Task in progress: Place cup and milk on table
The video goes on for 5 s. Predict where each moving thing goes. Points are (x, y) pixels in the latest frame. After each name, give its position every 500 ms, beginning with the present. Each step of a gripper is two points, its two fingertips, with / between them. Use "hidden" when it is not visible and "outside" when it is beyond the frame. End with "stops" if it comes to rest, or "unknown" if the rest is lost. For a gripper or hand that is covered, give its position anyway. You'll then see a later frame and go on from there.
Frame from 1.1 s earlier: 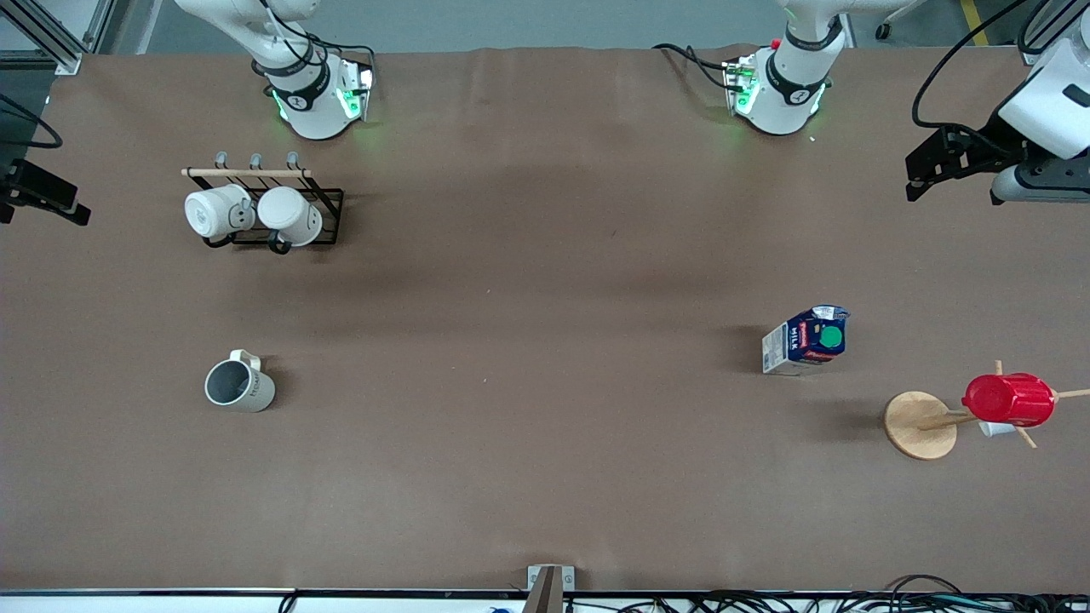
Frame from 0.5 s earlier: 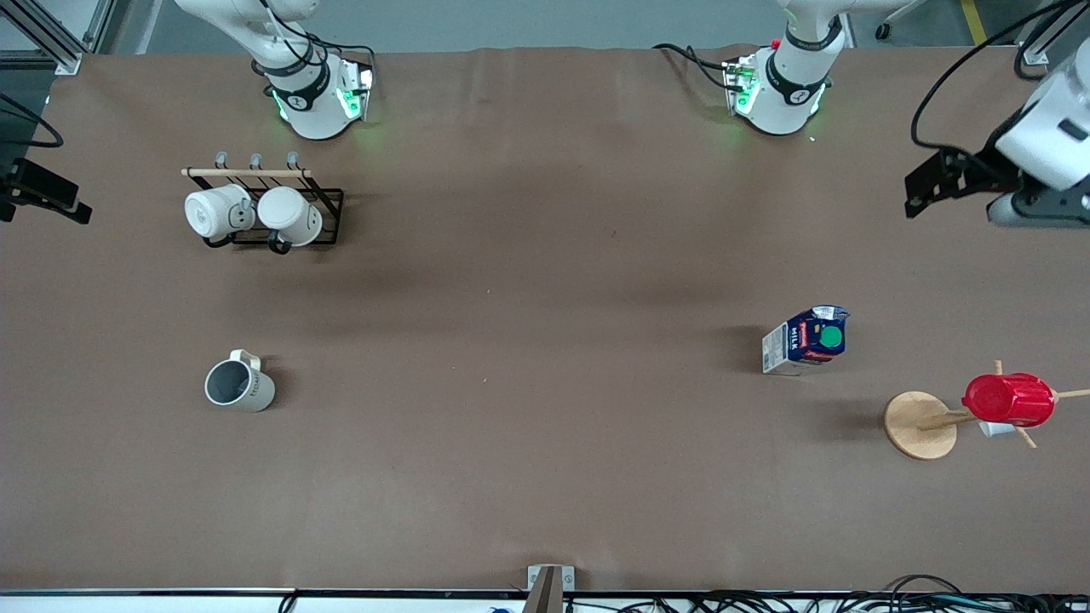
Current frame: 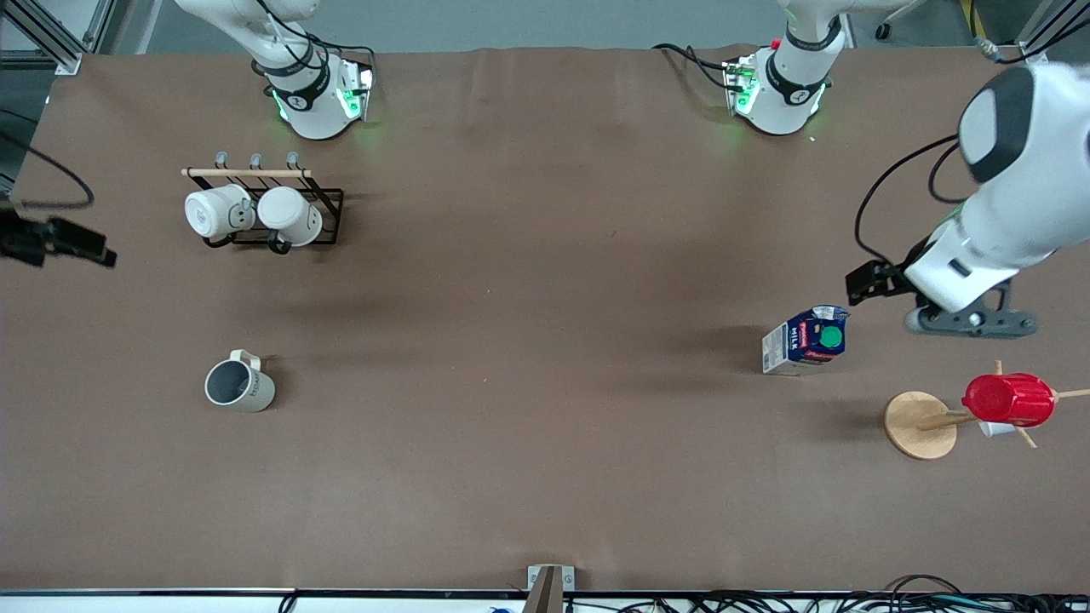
grey mug: (240, 381) (240, 381) (240, 381) (269, 375) (333, 359) (397, 344) (445, 332) (475, 326) (506, 319) (516, 317) (516, 317)
blue and white milk carton: (804, 341) (804, 341) (804, 341) (770, 336) (694, 325) (618, 314) (578, 308) stops
robot's left gripper: (853, 300)/(915, 304) (812, 326)/(865, 330) (806, 330)/(840, 333) (788, 332)/(807, 332) (701, 310)/(720, 309) (603, 297)/(621, 296) (561, 298)/(579, 298) (543, 301)/(589, 299) (671, 318)/(735, 313) (856, 235)/(935, 238) (883, 191)/(961, 196)
robot's right gripper: (46, 260)/(112, 261) (120, 361)/(175, 357) (171, 386)/(220, 382) (201, 387)/(231, 384) (217, 376)/(219, 376) (335, 354)/(338, 354) (451, 334)/(453, 334) (471, 330)/(474, 330) (489, 321)/(492, 321) (493, 317)/(501, 317) (451, 318)/(492, 322)

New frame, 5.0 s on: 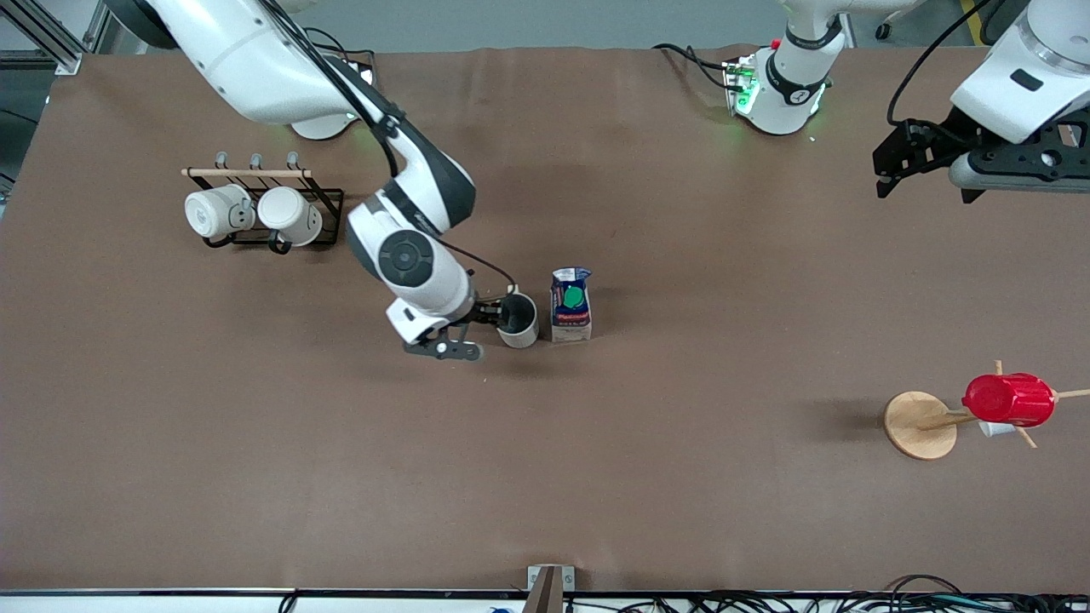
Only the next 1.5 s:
robot's right gripper: (455, 318)/(495, 322) (275, 286)/(331, 306) (68, 249)/(140, 264) (9, 215)/(83, 225)

